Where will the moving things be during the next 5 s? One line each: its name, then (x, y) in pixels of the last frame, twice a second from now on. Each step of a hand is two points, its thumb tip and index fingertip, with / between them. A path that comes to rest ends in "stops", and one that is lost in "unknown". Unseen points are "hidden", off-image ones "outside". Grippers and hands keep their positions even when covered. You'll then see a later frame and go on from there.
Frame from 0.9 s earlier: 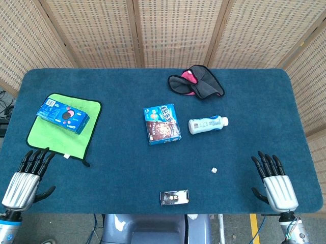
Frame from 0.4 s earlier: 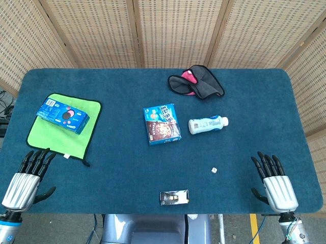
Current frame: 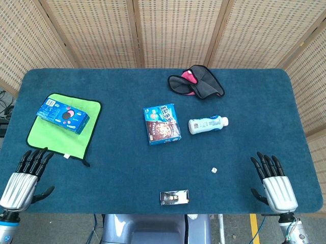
left robot hand: (53, 187)/(53, 153) (54, 188)/(54, 153) (55, 188)/(55, 154) (57, 190)/(58, 156) (59, 190)/(60, 156) (60, 190)/(61, 156) (60, 190)/(62, 156) (61, 191)/(63, 157) stops
right robot hand: (252, 189)/(251, 158) (252, 190)/(251, 159) (246, 189)/(244, 164) (228, 186)/(224, 166) (216, 183)/(213, 166) (214, 179)/(212, 166) (213, 177)/(211, 165) (213, 176)/(211, 165) (213, 175)/(211, 165) (213, 174)/(212, 166) (214, 173)/(214, 167)

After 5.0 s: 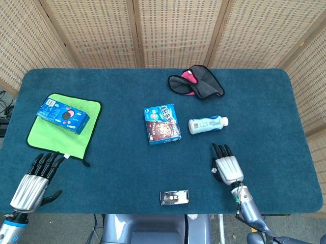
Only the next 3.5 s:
small white die: (214, 170) (213, 170) (211, 169) (206, 160) (197, 150) (188, 155) (177, 159) (177, 158)
right robot hand: (214, 173)/(214, 167) (213, 173)/(213, 167) (211, 171)/(211, 166) (208, 163)/(206, 156) (200, 153)/(198, 145) (202, 155)/(197, 140) (214, 161)/(209, 143) (234, 175)/(229, 147)

